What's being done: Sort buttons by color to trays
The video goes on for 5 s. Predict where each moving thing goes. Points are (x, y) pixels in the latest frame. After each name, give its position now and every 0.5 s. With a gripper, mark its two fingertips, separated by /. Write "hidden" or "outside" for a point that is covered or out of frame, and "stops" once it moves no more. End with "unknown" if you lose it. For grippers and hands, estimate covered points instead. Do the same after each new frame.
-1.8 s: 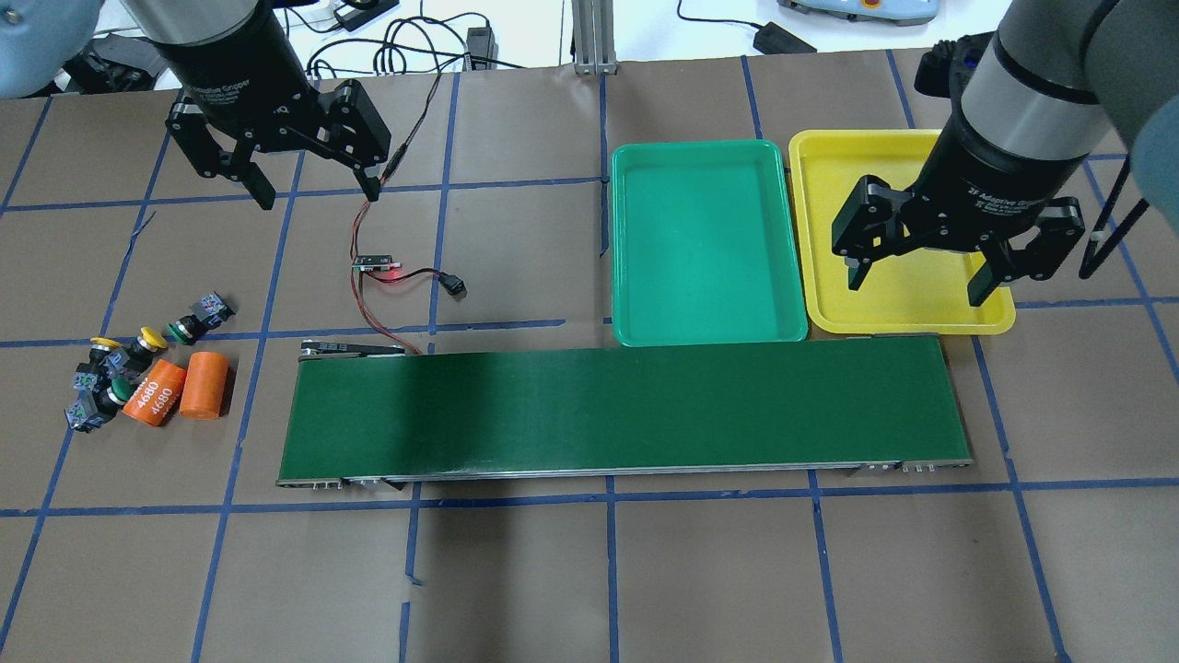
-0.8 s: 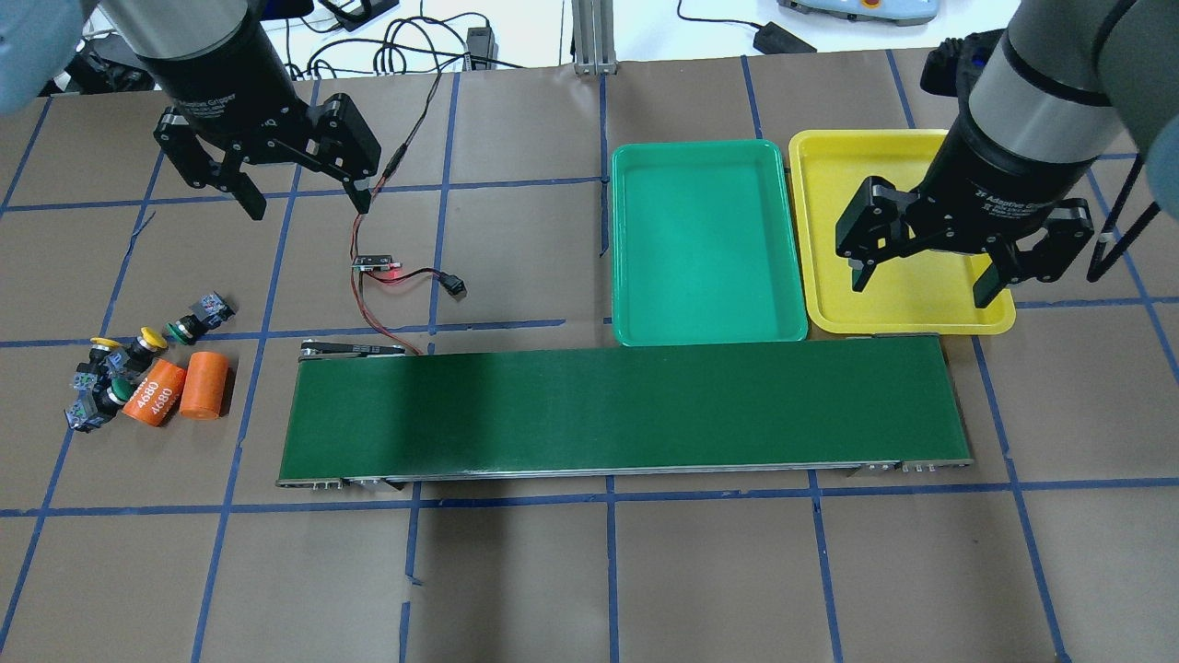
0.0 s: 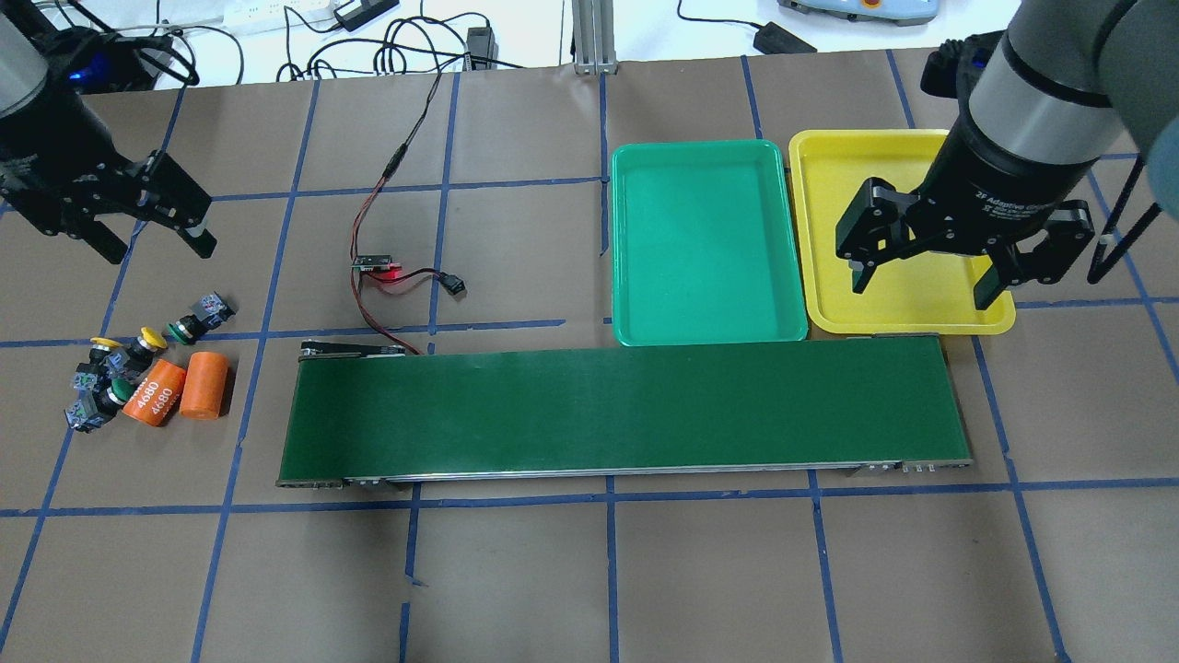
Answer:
plain orange cylinder: (204, 385) (204, 385) (204, 385) (212, 386) (238, 372) (274, 348) (311, 328) (355, 351) (398, 374) (416, 399) (440, 404)
robot's left gripper: (128, 259)/(210, 253) (143, 316)/(210, 315) (171, 375)/(230, 374) (189, 390)/(239, 389) (203, 390)/(234, 389) (240, 340)/(272, 337) (299, 330)/(325, 345) (350, 357)/(357, 388) (395, 360)/(394, 395) (411, 386)/(408, 435) (397, 362)/(400, 430)

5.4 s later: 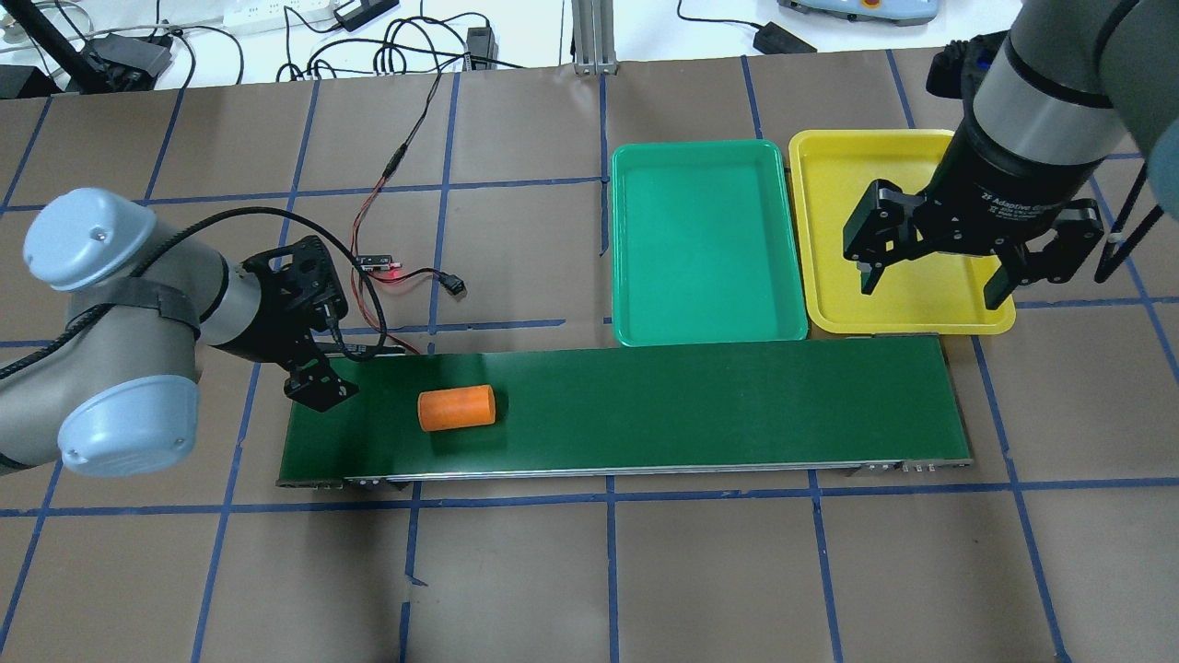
plain orange cylinder: (457, 407) (473, 407) (489, 407) (505, 406) (520, 405) (536, 405) (554, 404) (569, 403) (584, 403) (599, 403) (615, 402)
orange cylinder marked 4680: hidden hidden hidden (163, 395) (164, 396) (165, 390) (220, 369) (308, 360) (386, 395) (421, 414) (433, 413)
robot's left gripper: (334, 332)/(356, 393) (198, 351)/(241, 390) (146, 360)/(193, 387) (151, 388)/(196, 410) (154, 388)/(198, 409) (167, 386)/(191, 399) (204, 355)/(222, 377) (311, 345)/(316, 380) (403, 386)/(400, 423) (401, 378)/(406, 446) (333, 331)/(365, 386)

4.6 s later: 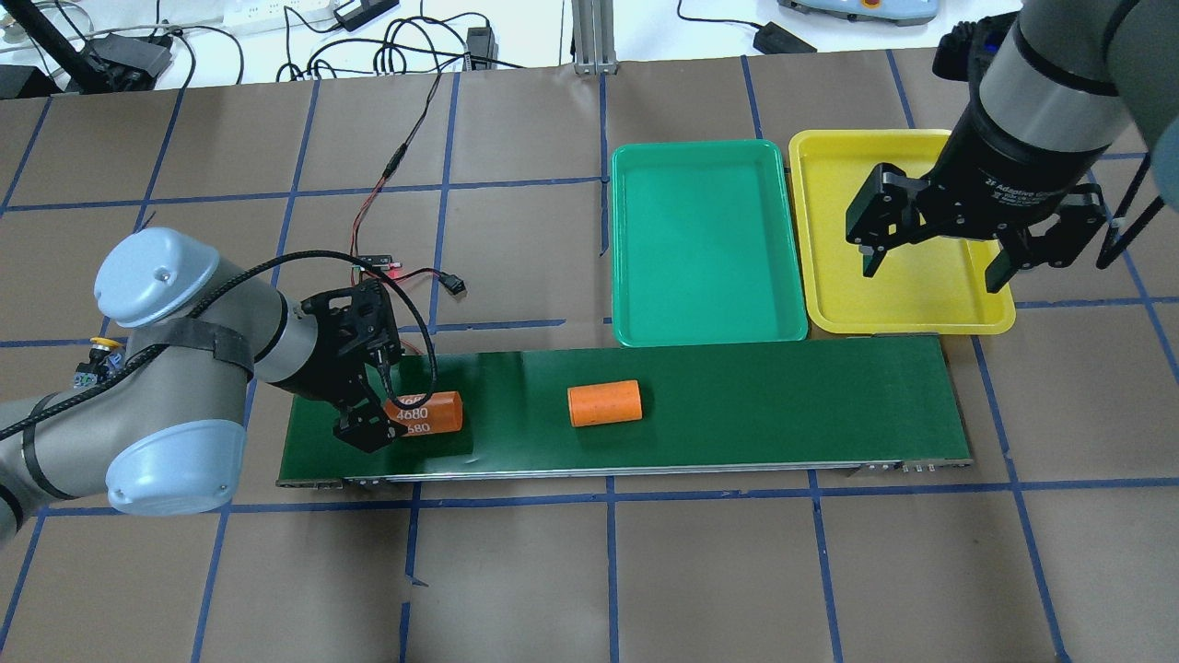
plain orange cylinder: (604, 403) (619, 402) (634, 401) (648, 401) (663, 400) (677, 400) (692, 400) (708, 400) (724, 400) (739, 398) (749, 398)
orange cylinder marked 4680: (424, 414) (437, 413) (452, 412) (465, 412) (479, 411) (493, 411) (508, 410) (524, 409) (539, 409) (554, 409) (563, 409)
green push button: hidden hidden (199, 319) (199, 319) (199, 319) (199, 319) (202, 314) (205, 309) (213, 302) (258, 288) (291, 281)
robot's left gripper: (390, 369)/(404, 434) (307, 322)/(343, 373) (245, 309)/(286, 347) (201, 314)/(247, 342) (178, 312)/(224, 336) (175, 311)/(218, 333) (179, 308)/(220, 330) (187, 317)/(216, 332) (198, 312)/(213, 322) (227, 287)/(239, 301) (324, 307)/(328, 328)
robot's right gripper: (871, 267)/(983, 282) (871, 270)/(983, 285) (870, 270)/(982, 286) (867, 267)/(979, 289) (864, 257)/(971, 293) (860, 245)/(959, 297) (838, 247)/(926, 311) (834, 261)/(912, 333) (825, 268)/(896, 343) stops

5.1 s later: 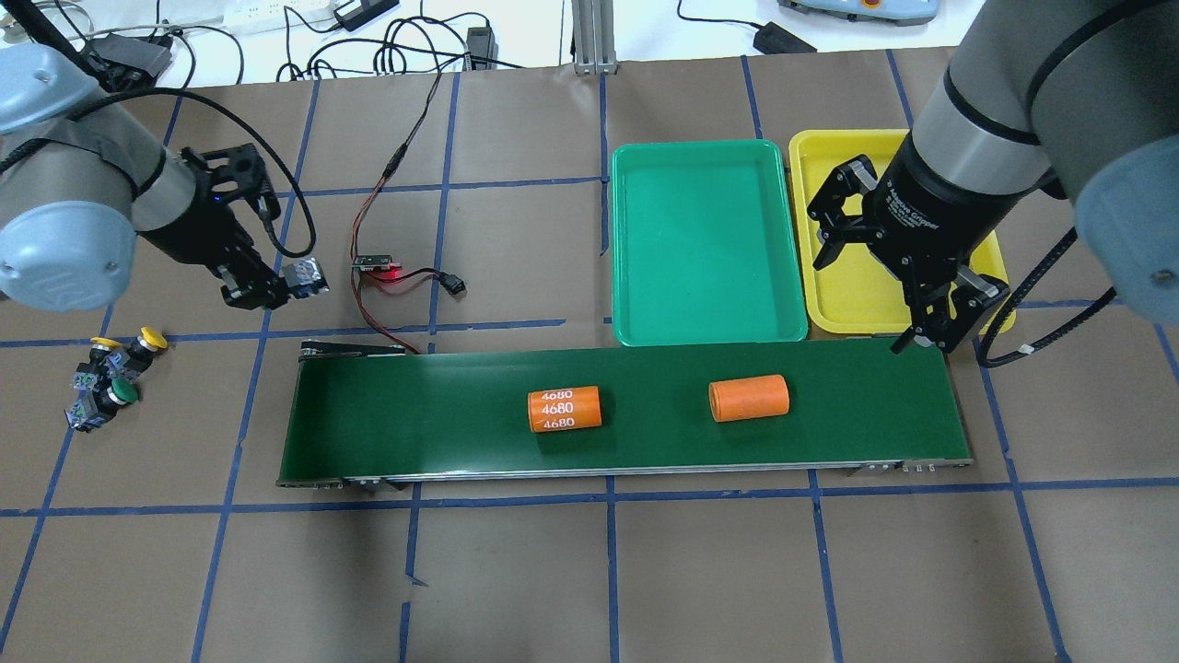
plain orange cylinder: (750, 398) (773, 398) (789, 396) (801, 395) (813, 394) (834, 394) (853, 394) (869, 393) (886, 392) (902, 392) (919, 391)
orange cylinder marked 4680: (564, 409) (588, 409) (605, 407) (617, 407) (629, 407) (650, 406) (668, 405) (684, 404) (700, 403) (716, 403) (731, 402)
green push button: (293, 282) (424, 370) (459, 424) (470, 424) (482, 424) (502, 422) (521, 422) (537, 422) (553, 422) (568, 421) (584, 420)
yellow push button: (135, 354) hidden hidden hidden (135, 354) (135, 354) (136, 355) (138, 356) (150, 358) (239, 367) (328, 375)
robot's left gripper: (342, 316)/(344, 338) (411, 363)/(409, 387) (430, 383)/(428, 436) (335, 319)/(350, 382) (195, 334)/(225, 382) (140, 322)/(172, 365) (123, 334)/(155, 373) (131, 351)/(152, 378) (147, 358)/(157, 372) (216, 333)/(222, 350) (328, 341)/(329, 363)
robot's right gripper: (827, 266)/(897, 342) (828, 263)/(897, 339) (828, 258)/(896, 334) (827, 255)/(895, 331) (827, 249)/(895, 326) (828, 244)/(895, 321) (828, 244)/(896, 321) (826, 242)/(894, 320) (826, 239)/(893, 315) (836, 229)/(903, 306) (840, 236)/(901, 315)

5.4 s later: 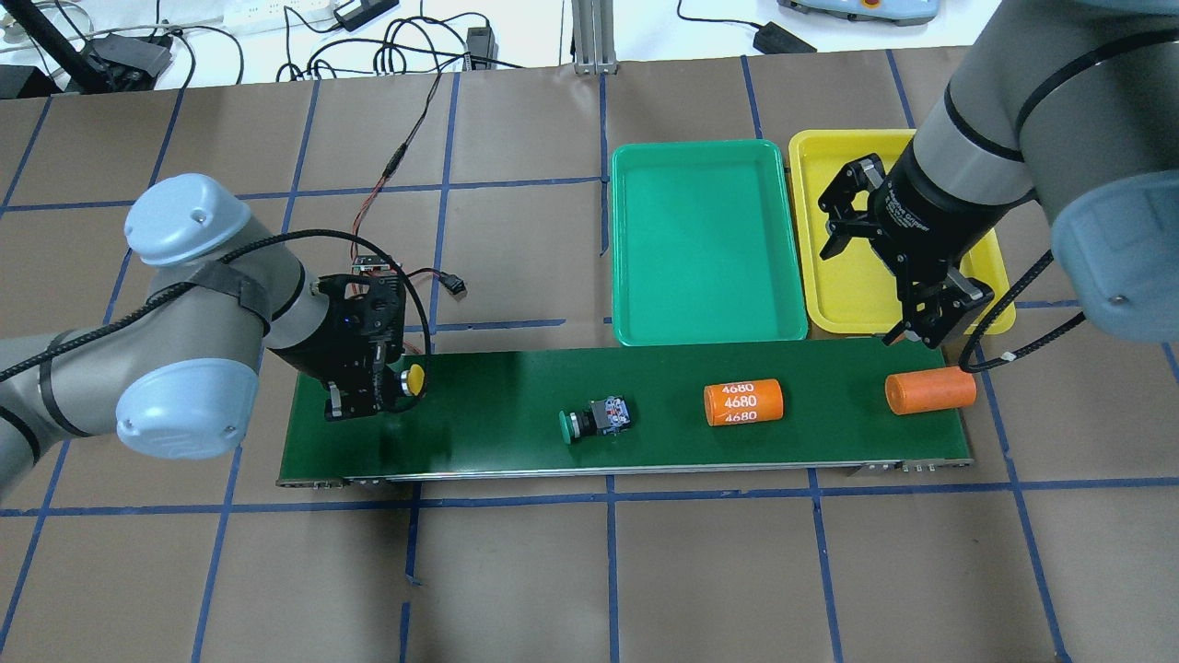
plain orange cylinder: (930, 390) (948, 390) (981, 388) (1024, 385) (1039, 393) (1049, 408) (1057, 416) hidden hidden hidden hidden
orange cylinder marked 4680: (742, 402) (759, 402) (775, 402) (787, 401) (799, 400) (813, 400) (832, 400) (849, 399) (865, 398) (878, 398) hidden
green push button: (595, 420) (611, 419) (627, 418) (637, 418) (648, 418) (662, 416) (681, 416) (699, 415) (716, 414) (731, 414) (739, 409)
yellow push button: (390, 381) (416, 401) (437, 414) (448, 414) (458, 414) (472, 413) (490, 412) (507, 411) (525, 411) (538, 411) (553, 411)
green push button: hidden hidden hidden (103, 409) (103, 409) (103, 409) (111, 415) (165, 379) (225, 349) (341, 373) (375, 389)
robot's left gripper: (390, 383)/(389, 407) (406, 378)/(403, 435) (294, 329)/(311, 391) (155, 352)/(188, 399) (110, 373)/(139, 419) (108, 393)/(132, 438) (127, 405)/(139, 430) (154, 384)/(162, 407) (236, 341)/(237, 368) (356, 364)/(350, 394) (395, 383)/(391, 425)
robot's right gripper: (832, 257)/(889, 335) (828, 268)/(880, 346) (809, 271)/(852, 350) (795, 276)/(833, 355) (787, 282)/(824, 359) (787, 294)/(824, 370) (785, 327)/(819, 402) (775, 336)/(806, 409) (757, 357)/(786, 428) (756, 360)/(785, 429) (761, 348)/(790, 415)

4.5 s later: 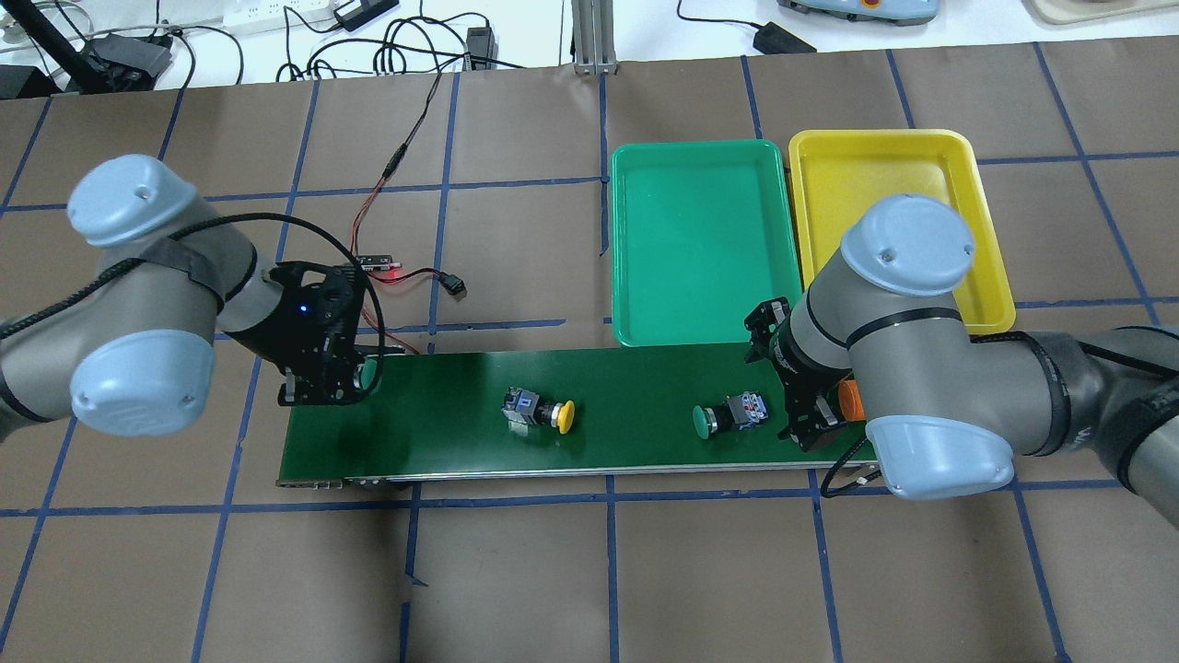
plain orange cylinder: hidden hidden (1057, 416) (1057, 416) (1058, 417) (1073, 428) (1088, 439) (1103, 451) stops
orange cylinder marked 4680: (879, 398) hidden hidden hidden hidden hidden hidden (1002, 354) stops
green push button: (731, 414) (739, 409) (746, 403) (744, 382) (738, 355) (729, 313) (720, 271) (711, 228) stops
yellow push button: (538, 411) (553, 411) (569, 411) (583, 410) (596, 409) (611, 408) (626, 408) (640, 407) (656, 406) (671, 405) (687, 405)
green push button: (343, 374) (375, 389) (408, 405) (426, 408) (439, 407) (454, 406) (468, 406) (482, 405) (497, 405) (512, 405) (527, 405)
yellow push button: hidden hidden (96, 376) (96, 376) (96, 376) (96, 373) (96, 370) (96, 367) (193, 352) (281, 351) (332, 388)
robot's left gripper: (357, 365)/(351, 395) (395, 382)/(390, 425) (301, 324)/(308, 388) (172, 315)/(194, 367) (90, 337)/(124, 374) (69, 362)/(109, 388) (86, 375)/(113, 394) (92, 369)/(108, 383) (164, 331)/(172, 351) (303, 354)/(299, 381) (353, 393)/(347, 426)
robot's right gripper: (756, 360)/(785, 429) (761, 348)/(790, 415) (761, 349)/(787, 411) (765, 361)/(776, 389) (764, 327)/(775, 356) (771, 238)/(781, 267) (760, 194)/(769, 220) (749, 179)/(765, 228) (759, 182)/(782, 246) (780, 262)/(808, 332) (771, 316)/(796, 387)

